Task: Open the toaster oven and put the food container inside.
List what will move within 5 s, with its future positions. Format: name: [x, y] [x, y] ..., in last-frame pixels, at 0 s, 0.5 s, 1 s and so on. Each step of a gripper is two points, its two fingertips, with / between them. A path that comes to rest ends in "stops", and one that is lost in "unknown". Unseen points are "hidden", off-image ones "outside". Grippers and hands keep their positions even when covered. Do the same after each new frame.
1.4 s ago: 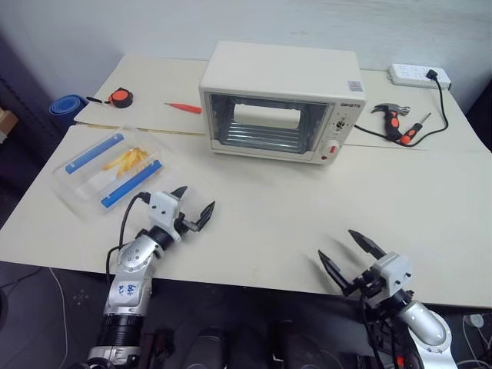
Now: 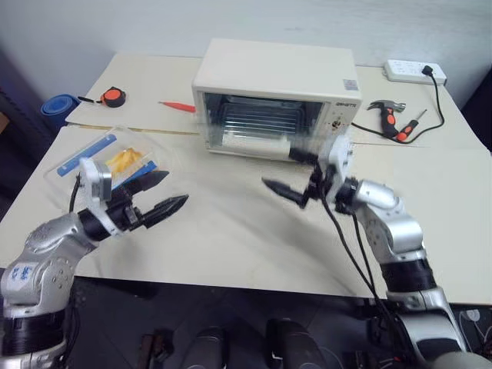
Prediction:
glass toaster oven door: [258, 138] [256, 166] [257, 183] stops
clear food container with blue clips: [109, 168] [109, 168] [109, 168] [109, 168] [109, 168] [109, 169] [107, 172] [198, 161] [252, 161] [254, 164] [257, 147]
left gripper: [168, 172]/[188, 196] [190, 165]/[201, 176] [221, 177]/[223, 179] [129, 199]/[145, 202] [60, 196]/[67, 203] [67, 187]/[70, 194] [71, 187]/[74, 196] [157, 157]/[158, 162] [212, 150]/[212, 155] [175, 151]/[186, 166] [197, 148]/[206, 159]
right gripper: [288, 152]/[261, 179] [306, 194]/[285, 225] [334, 224]/[314, 254] [324, 181]/[301, 215] [294, 170]/[276, 212] [288, 171]/[271, 213] [290, 176]/[272, 217] [305, 185]/[285, 223] [311, 184]/[287, 221] [300, 214]/[286, 238] [292, 190]/[284, 203]

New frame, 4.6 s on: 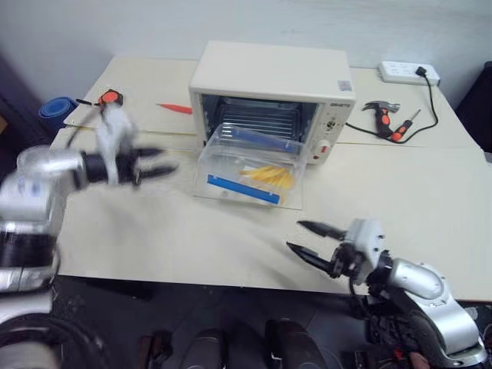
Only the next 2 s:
clear food container with blue clips: [252, 165] [258, 143] [262, 123] [260, 126] [260, 127]
left gripper: [164, 151]/[178, 168] [206, 147]/[213, 157] [241, 145]/[244, 148] [175, 162]/[186, 184] [176, 176]/[184, 209]
right gripper: [297, 222]/[286, 242] [290, 182]/[283, 193] [287, 145]/[283, 148] [321, 185]/[319, 188] [297, 193]/[297, 196]

